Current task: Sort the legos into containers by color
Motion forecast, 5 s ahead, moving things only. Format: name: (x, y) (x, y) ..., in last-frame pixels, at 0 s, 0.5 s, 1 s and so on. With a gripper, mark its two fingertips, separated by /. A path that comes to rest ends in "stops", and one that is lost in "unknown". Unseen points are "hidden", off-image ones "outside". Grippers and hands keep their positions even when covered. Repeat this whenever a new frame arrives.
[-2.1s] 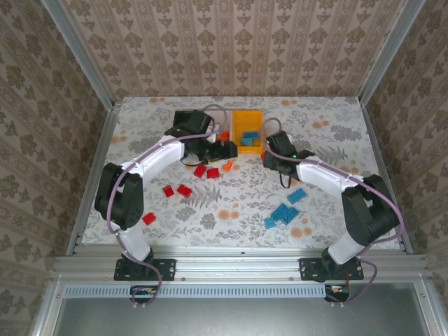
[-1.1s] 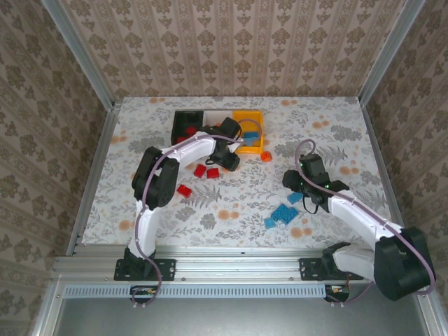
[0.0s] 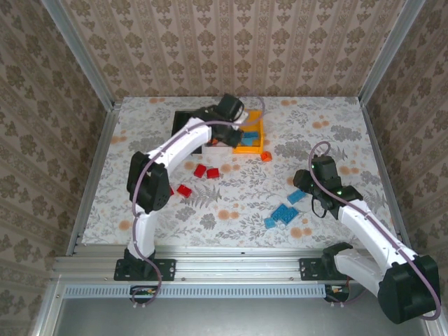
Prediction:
long blue lego brick: (297, 196) (297, 196) (297, 196) (297, 196) (292, 191) (287, 186) (247, 133) (242, 130) stops
robot's left gripper: (233, 139)/(235, 141) (214, 129)/(218, 130) (210, 118)/(231, 121) (193, 128)/(217, 129) (185, 135)/(207, 133) (183, 133)/(206, 132) (167, 135)/(189, 129) (165, 135)/(187, 128) (177, 139)/(198, 132) (221, 163)/(241, 163) (220, 162)/(241, 163)
robot's right gripper: (299, 176)/(308, 180) (301, 179)/(312, 183) (297, 182)/(314, 190) (290, 193)/(304, 202) (289, 195)/(303, 201) (283, 184)/(290, 186) (246, 124)/(253, 125) (239, 124)/(251, 125) (251, 138)/(264, 138) (283, 195)/(300, 199) (292, 213)/(299, 217)

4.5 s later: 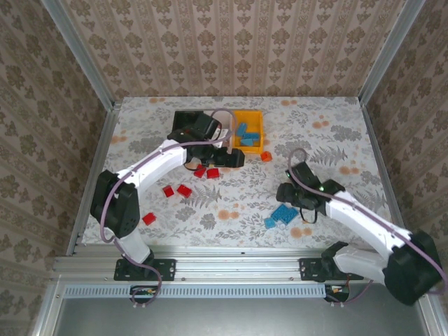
long blue lego brick: (289, 215) (288, 212) (286, 208) (285, 206) (288, 208) (291, 210) (291, 205) (290, 195) (278, 164) (252, 142) (241, 137)
robot's left gripper: (221, 163)/(241, 163) (220, 162)/(241, 163) (219, 161)/(240, 162) (218, 160)/(240, 161) (219, 160)/(240, 161) (219, 160)/(240, 161) (218, 160)/(239, 161) (210, 157)/(233, 158) (199, 150)/(222, 150) (171, 141)/(193, 134) (171, 142)/(193, 135)
robot's right gripper: (282, 194)/(299, 198) (292, 213)/(299, 217) (284, 196)/(291, 199) (278, 189)/(292, 192) (285, 199)/(297, 201) (286, 206)/(298, 209) (289, 207)/(296, 209) (286, 191)/(293, 193) (274, 161)/(281, 162) (244, 132)/(250, 133) (235, 127)/(249, 127)

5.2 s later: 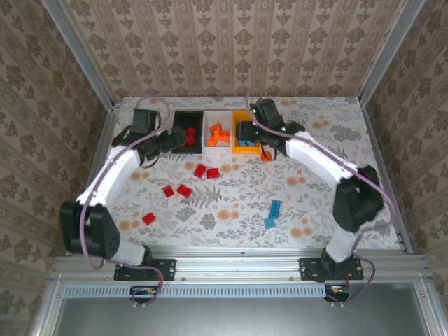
red lego brick: (168, 190) (168, 190) (168, 190) (168, 191) (169, 191) (171, 157) (186, 131) hidden (186, 138) stops
robot's left gripper: (160, 149)/(182, 139) (157, 191)/(173, 178) (159, 192)/(174, 182) (164, 191)/(176, 184) (165, 191)/(172, 187) (167, 157)/(174, 154) (183, 129)/(190, 127) (179, 127)/(197, 123) (176, 195)/(198, 181) (182, 198)/(194, 184) (179, 197)/(188, 186)
robot's right gripper: (240, 131)/(254, 132) (254, 169)/(268, 169) (256, 168)/(270, 168) (258, 167)/(272, 167) (259, 167)/(272, 167) (260, 166)/(273, 166) (261, 165)/(274, 166) stops

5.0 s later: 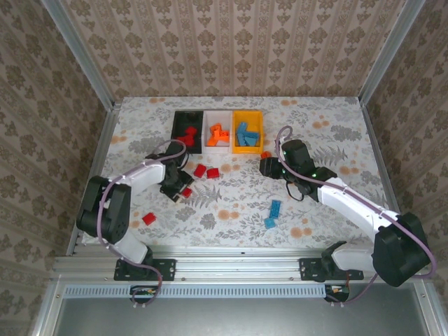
red lego brick: (184, 190) (185, 169) (186, 148) (187, 132) hidden (185, 134) stops
red lego brick: (199, 170) (199, 170) (199, 170) (199, 170) (199, 170) hidden hidden hidden (185, 129) stops
robot's left gripper: (179, 197)/(188, 186) (180, 192)/(186, 186) (177, 137)/(183, 133) (177, 130)/(191, 124) (194, 153)/(213, 154) (188, 173)/(205, 177) (188, 168)/(200, 171) (189, 160)/(195, 161) (177, 130)/(190, 131) (191, 143)/(216, 145) (201, 174)/(222, 177)

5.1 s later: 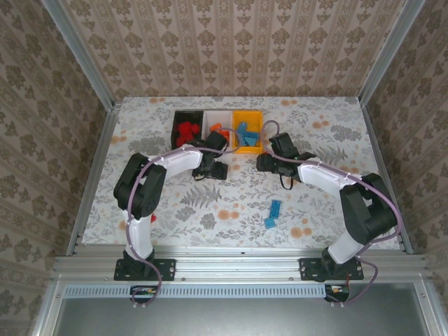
orange square lego brick: (266, 156) hidden hidden hidden hidden hidden hidden hidden hidden (221, 141) (221, 141)
robot's left gripper: (202, 174)/(220, 176) (203, 173)/(214, 174) (202, 171)/(213, 172) (189, 149)/(200, 148) (178, 129)/(189, 128) (173, 126)/(196, 124) (135, 167)/(158, 153) (143, 220)/(161, 203) (143, 229)/(159, 211) (148, 229)/(157, 218) (146, 228)/(157, 215)
robot's right gripper: (262, 163)/(278, 164) (261, 154)/(275, 155) (262, 156)/(275, 157) (262, 156)/(274, 158) (264, 155)/(271, 156) (265, 156)/(271, 157) (246, 145)/(252, 145) (218, 134)/(229, 132) (224, 134)/(237, 132) (236, 143)/(248, 141) (238, 142)/(250, 141)

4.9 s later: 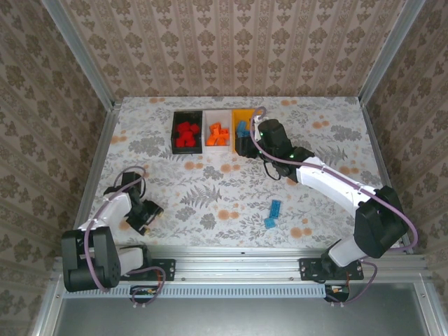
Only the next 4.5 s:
long blue lego brick: (275, 209) (275, 209) (275, 209) (275, 209) (275, 209) (275, 209) (275, 209) hidden (244, 131) (247, 129)
red lego brick: hidden (149, 218) (146, 213) hidden (189, 122) (193, 126) hidden (193, 126) (193, 126) hidden
robot's left gripper: (147, 229)/(158, 216) (146, 228)/(156, 217) (145, 219)/(153, 212) (163, 149)/(171, 143) (177, 122)/(193, 115) (182, 122)/(202, 113) (189, 140)/(208, 129) (181, 135)/(199, 122) (174, 136)/(187, 119) (183, 137)/(197, 121)
robot's right gripper: (238, 142)/(250, 140) (238, 142)/(250, 141) (239, 142)/(251, 141) (247, 146)/(260, 145) (265, 156)/(279, 155) (269, 185)/(285, 186) (266, 206)/(279, 209) (259, 178)/(266, 179) (238, 126)/(253, 125) (248, 156)/(267, 153)

